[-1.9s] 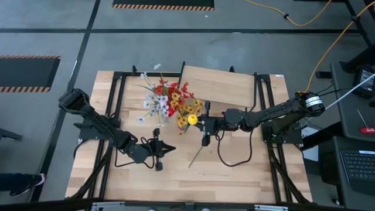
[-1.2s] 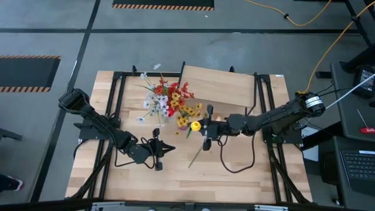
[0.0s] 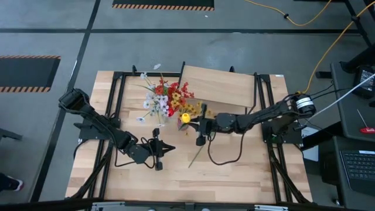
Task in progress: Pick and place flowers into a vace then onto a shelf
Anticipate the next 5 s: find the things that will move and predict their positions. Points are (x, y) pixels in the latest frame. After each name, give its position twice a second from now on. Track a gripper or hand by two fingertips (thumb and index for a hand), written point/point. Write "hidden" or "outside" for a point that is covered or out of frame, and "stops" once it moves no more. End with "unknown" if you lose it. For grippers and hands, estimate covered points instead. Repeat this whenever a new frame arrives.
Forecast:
hand on the right: outside outside outside outside (49, 43)/(54, 51) (120, 13)/(123, 22) outside outside outside outside outside
robot's left gripper: (175, 147)/(175, 148) (175, 148)/(175, 148) (175, 148)/(175, 148) (175, 148)/(175, 148) (175, 148)/(175, 148) (175, 148)/(175, 149) (175, 150)/(175, 150) (175, 150)/(175, 150) (175, 151)/(175, 151) (173, 153)/(173, 153) (170, 159)/(170, 159)
robot's right gripper: (184, 122)/(184, 122) (183, 123)/(183, 123) (183, 122)/(183, 120) (184, 125)/(184, 118) (188, 126)/(188, 119) (193, 129)/(193, 122) (204, 134)/(204, 128) (210, 139)/(210, 139) (210, 141)/(210, 141) (212, 143)/(212, 143) (210, 146)/(210, 146)

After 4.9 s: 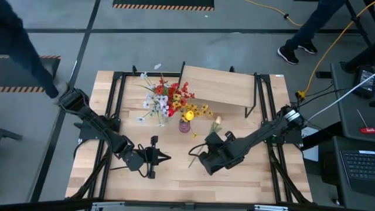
cream tulip: (206, 141) (206, 141) (206, 141) (206, 141) (206, 141) (206, 141) (206, 141) (209, 144) (213, 146) (215, 152) (208, 158)
robot's left gripper: (171, 158)/(171, 158) (163, 170)/(162, 170) (156, 172)/(156, 172) (154, 169)/(154, 169) (152, 172)/(152, 172) (152, 172)/(152, 172) (151, 173)/(151, 173) (151, 173)/(151, 173) (151, 173)/(151, 173) (150, 172)/(150, 172) (147, 170)/(147, 170)
robot's right gripper: (211, 145)/(211, 145) (209, 148)/(209, 148) (204, 147)/(204, 147) (201, 142)/(204, 142) (203, 144)/(208, 144) (204, 144)/(209, 144) (203, 141)/(208, 142) (212, 143)/(213, 143) (213, 144)/(214, 143) (218, 153)/(218, 153) (208, 158)/(208, 158)

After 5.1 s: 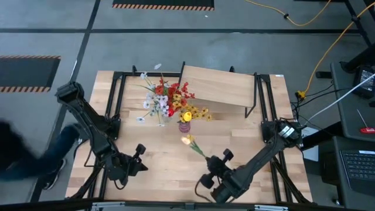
cream tulip: (206, 158) (205, 169) (203, 168) (205, 157) (204, 147) (200, 142) (197, 138) (192, 134) (185, 129) (181, 127) (180, 126)
robot's left gripper: (148, 169)/(148, 169) (156, 162)/(156, 162) (155, 164)/(155, 164) (158, 162)/(158, 162) (164, 155)/(164, 155) (167, 150)/(167, 150) (168, 148)/(168, 148) stops
robot's right gripper: (207, 158)/(207, 158) (207, 170)/(207, 170) (203, 167)/(203, 167) (206, 162)/(206, 162) (209, 150)/(209, 150) (205, 144)/(205, 144) (197, 138)/(197, 138) (192, 131)/(192, 131) (186, 126)/(186, 126) (182, 124)/(182, 124) (181, 126)/(181, 126)

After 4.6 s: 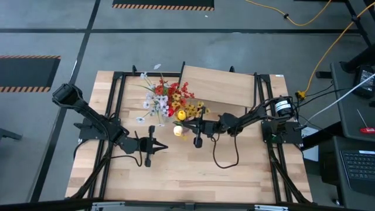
yellow tulip: (183, 119) (183, 118) (182, 117) (183, 115) (185, 114) (189, 111) (189, 110) (190, 110) stops
cream tulip: (180, 127) (180, 126) (179, 124) (179, 123) (183, 122) (187, 118) (187, 118) (189, 118) (196, 119) stops
purple glass vase: (185, 127) (185, 126) (185, 126) (186, 125) (187, 124) (191, 121) stops
yellow daisy sprig: (191, 113) (191, 112) (191, 112) (192, 112) (193, 111) (196, 108) (197, 108) stops
robot's right gripper: (182, 125)/(182, 125) (181, 125)/(181, 125) (181, 121)/(181, 120) (182, 123)/(182, 122) (185, 117)/(185, 116) (189, 114)/(190, 114) (191, 113)/(191, 113) (190, 114)/(191, 113) (191, 119)/(195, 114) (192, 120)/(196, 115) (193, 121)/(198, 116)

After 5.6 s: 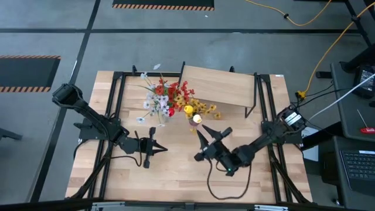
hand on the right: outside (60, 79)/(65, 78) (148, 24)/(153, 27) outside outside outside outside outside outside outside outside
robot's right gripper: (197, 130)/(202, 125) (204, 145)/(209, 140) (203, 137)/(203, 137) (191, 136)/(191, 136) (174, 161)/(174, 161) (185, 147)/(185, 147) (190, 148)/(190, 148) (202, 142)/(202, 142) (204, 137)/(205, 133) (201, 133)/(205, 123) (198, 125)/(203, 115)

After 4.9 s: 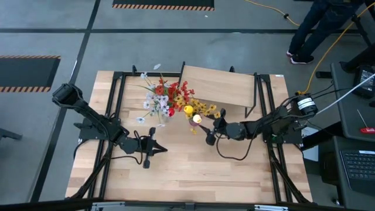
yellow tulip: (190, 113) (190, 113) (190, 113) (190, 113) (190, 113) (191, 113) (191, 113) (191, 115) (193, 117) (199, 118) (202, 118)
cream tulip: (196, 120) (196, 120) (197, 119) (197, 118) (197, 118) (198, 117) (199, 117) (200, 117) (202, 118) (208, 118) (212, 118)
purple glass vase: (194, 121) (194, 121) (194, 120) (195, 120) (195, 120) (195, 120) (195, 120) (195, 120) (197, 120) (203, 119) (207, 119)
yellow daisy sprig: (199, 110) (199, 110) (199, 110) (199, 109) (199, 109) (200, 108) (200, 108) (200, 109) (202, 110) (205, 109) (207, 108)
hand on the right: outside outside outside outside outside (81, 17)/(77, 21) (25, 41)/(21, 48) outside outside outside outside
robot's right gripper: (199, 126)/(204, 116) (193, 121)/(199, 111) (193, 116)/(199, 108) (193, 116)/(199, 108) (193, 116)/(199, 108) (192, 116)/(198, 107) (192, 116)/(195, 111) (192, 116)/(194, 112) (196, 118)/(197, 114) (202, 118)/(204, 114) (208, 117)/(210, 114)

